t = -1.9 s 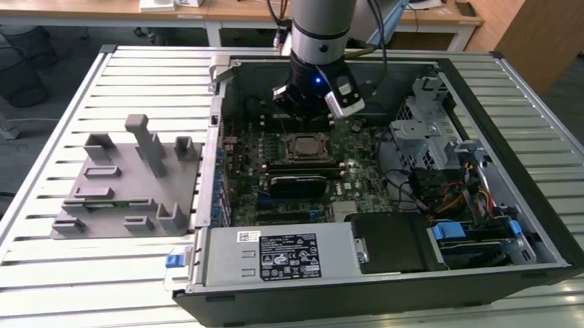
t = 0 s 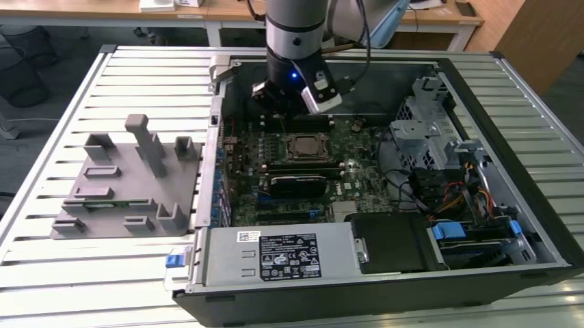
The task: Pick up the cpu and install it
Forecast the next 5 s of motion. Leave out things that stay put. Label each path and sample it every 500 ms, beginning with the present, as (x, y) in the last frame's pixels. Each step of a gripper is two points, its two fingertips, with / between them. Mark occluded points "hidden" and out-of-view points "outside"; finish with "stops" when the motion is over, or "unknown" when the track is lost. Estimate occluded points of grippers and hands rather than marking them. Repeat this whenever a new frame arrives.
gripper: (288, 128)/(287, 128) (284, 129)/(284, 129) (278, 128)/(278, 128) (275, 127)/(275, 127) (272, 123)/(272, 123) (271, 120)/(271, 120) (273, 119)/(272, 119) (277, 119)/(276, 119) (279, 119)/(278, 119) stops

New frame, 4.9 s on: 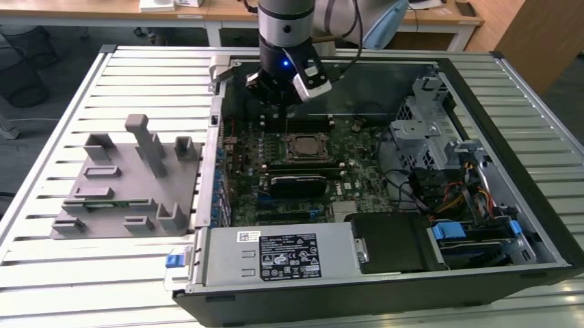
metal CPU socket lever: (287, 124) (287, 124) (293, 125) (301, 128) stops

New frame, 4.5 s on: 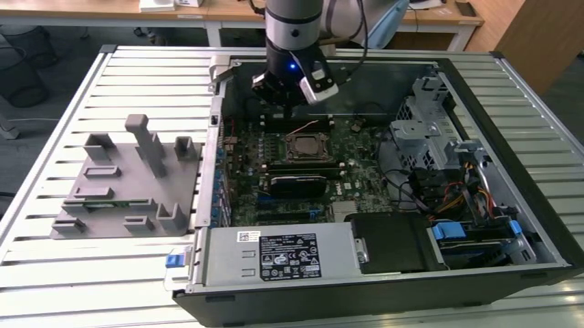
gripper: (287, 119)/(286, 119) (288, 119)/(288, 119) (289, 119)/(288, 119) (289, 119)/(289, 119) (289, 120)/(289, 120) (290, 120)/(289, 120) (290, 119)/(290, 119) (291, 120)/(291, 120) (296, 122)/(296, 122) (298, 125)/(298, 125) (301, 125)/(300, 125)

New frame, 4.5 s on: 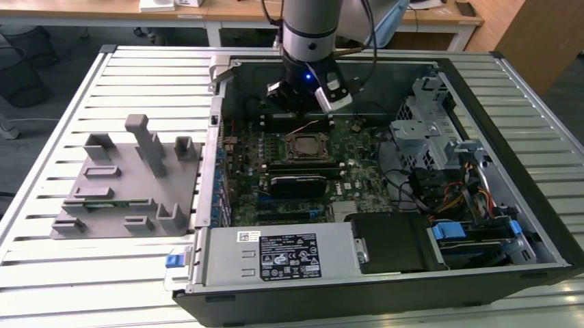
gripper: (298, 125)/(298, 125) (301, 125)/(300, 125) (302, 125)/(302, 125) (303, 125)/(303, 125) (304, 125)/(304, 125) (306, 125)/(305, 125) (307, 126)/(307, 126) (308, 128)/(307, 128) (308, 129)/(308, 129) stops

